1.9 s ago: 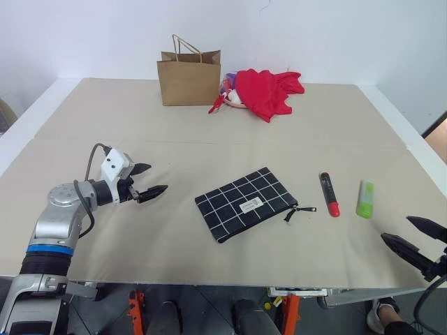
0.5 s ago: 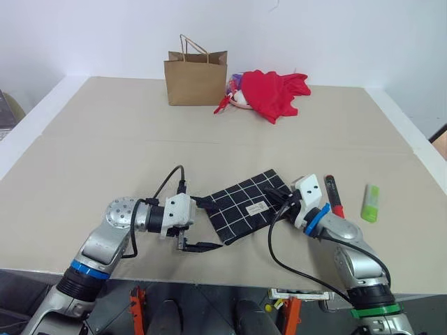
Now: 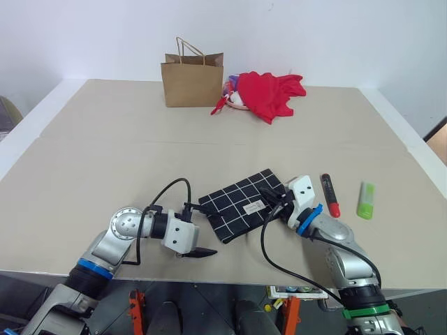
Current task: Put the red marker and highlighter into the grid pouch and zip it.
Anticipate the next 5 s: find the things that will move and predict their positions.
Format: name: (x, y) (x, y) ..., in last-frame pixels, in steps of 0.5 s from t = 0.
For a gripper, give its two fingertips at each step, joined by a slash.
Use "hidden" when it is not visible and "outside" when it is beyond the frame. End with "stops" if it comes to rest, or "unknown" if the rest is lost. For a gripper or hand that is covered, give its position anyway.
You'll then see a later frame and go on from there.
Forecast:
black grid pouch: (249, 206) (251, 207) (244, 196) (242, 191) (243, 193) (245, 194) (246, 195) (247, 194) stops
left gripper: (221, 215)/(218, 252) (238, 207)/(234, 241) (237, 211)/(237, 216) (225, 196)/(224, 201) (224, 197)/(223, 201) (225, 198)/(224, 202) (231, 196)/(229, 201) (230, 194)/(229, 199) (231, 191)/(230, 195) stops
right gripper: (261, 187)/(258, 190) (261, 191)/(259, 193) (262, 188)/(260, 191) (298, 188)/(278, 207) (302, 189)/(283, 206) (284, 192)/(279, 198) (259, 189)/(257, 192) (270, 193)/(268, 197) (267, 196)/(265, 200) (273, 196)/(271, 200) (278, 196)/(276, 199)

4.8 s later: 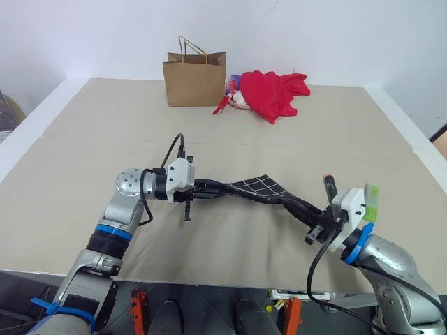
black grid pouch: (249, 191) (250, 193) (251, 195) (241, 202) (234, 209) (233, 211) (231, 211) (230, 210) (231, 206) (246, 202) (252, 201)
left gripper: (230, 188)/(229, 193) (232, 186)/(230, 191) (233, 184)/(232, 189) (224, 200)/(222, 210) (210, 214)/(202, 241) (203, 215)/(198, 256) (208, 214)/(203, 254) (212, 219)/(208, 240) (215, 218)/(214, 224) (222, 203)/(221, 207) (225, 198)/(223, 202)
right gripper: (282, 197)/(280, 200) (272, 194)/(270, 198) (262, 192)/(260, 195) (281, 195)/(270, 212) (282, 186)/(266, 211) (262, 192)/(255, 204) (254, 204)/(252, 207) (253, 207)/(251, 210) (262, 195)/(257, 202) (295, 191)/(279, 213) (306, 199)/(286, 228)

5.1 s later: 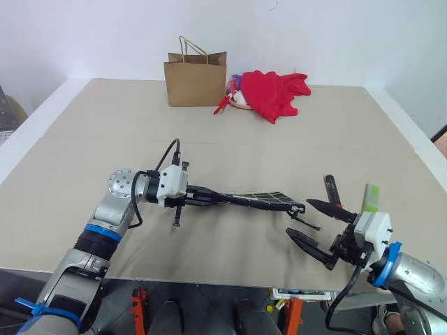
black grid pouch: (253, 201) (254, 200) (255, 199) (257, 199) (260, 199) (264, 200) (266, 198) (263, 194) stops
red and black marker: (333, 198) (333, 198) (333, 198) (333, 198) (333, 198) (333, 198) (333, 198) (333, 198) (334, 198) (336, 195) (316, 198)
left gripper: (225, 198)/(223, 202) (227, 196)/(225, 200) (228, 195)/(227, 199) (232, 194)/(230, 198) (235, 195)/(234, 199) (239, 194)/(237, 198) (241, 193)/(240, 198) (239, 191)/(237, 196) stops
right gripper: (306, 200)/(286, 230) (300, 206)/(287, 225) (294, 213)/(289, 221) (280, 207)/(278, 211) (261, 199)/(259, 203) (239, 195)/(237, 199) (236, 192)/(232, 199) (311, 181)/(290, 187) (347, 191)/(319, 192) (344, 198)/(326, 198) (324, 198)/(315, 207)

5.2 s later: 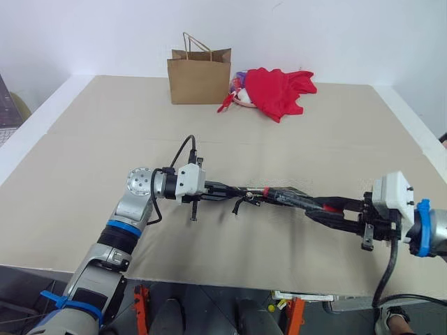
black grid pouch: (266, 195) (269, 199) (274, 200) (273, 200) (272, 200) (272, 201) (274, 201) (276, 201) (280, 203) stops
red and black marker: (303, 201) (317, 210) (302, 204) (291, 203) (281, 202) (281, 203) (284, 203) (286, 204) hidden (295, 205) hidden
green highlighter: hidden (370, 202) hidden hidden (381, 205) (381, 206) (347, 165) (318, 216) (311, 209) (281, 204) hidden
left gripper: (240, 191)/(238, 195) (240, 191)/(239, 196) (245, 193)/(244, 198) (244, 193)/(242, 198) (242, 193)/(241, 198) (243, 193)/(242, 198) (244, 194)/(243, 198) (246, 195)/(244, 200) (249, 194)/(248, 198) stops
right gripper: (312, 199)/(305, 213) (323, 207)/(319, 221) (307, 199)/(302, 214) (350, 203)/(333, 207) (393, 208)/(363, 201) (386, 205)/(371, 207) (351, 160)/(335, 169) (321, 207)/(316, 227) (314, 201)/(309, 218) (281, 200)/(284, 244) (251, 184)/(251, 223)

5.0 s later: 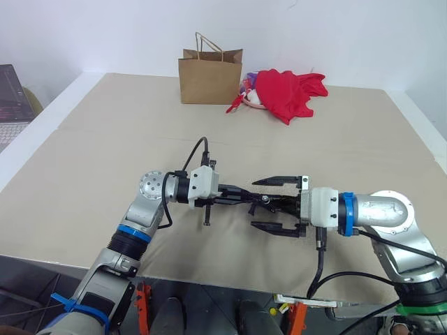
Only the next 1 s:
right gripper: (251, 184)/(251, 223) (245, 200)/(244, 204) (318, 200)/(316, 204)

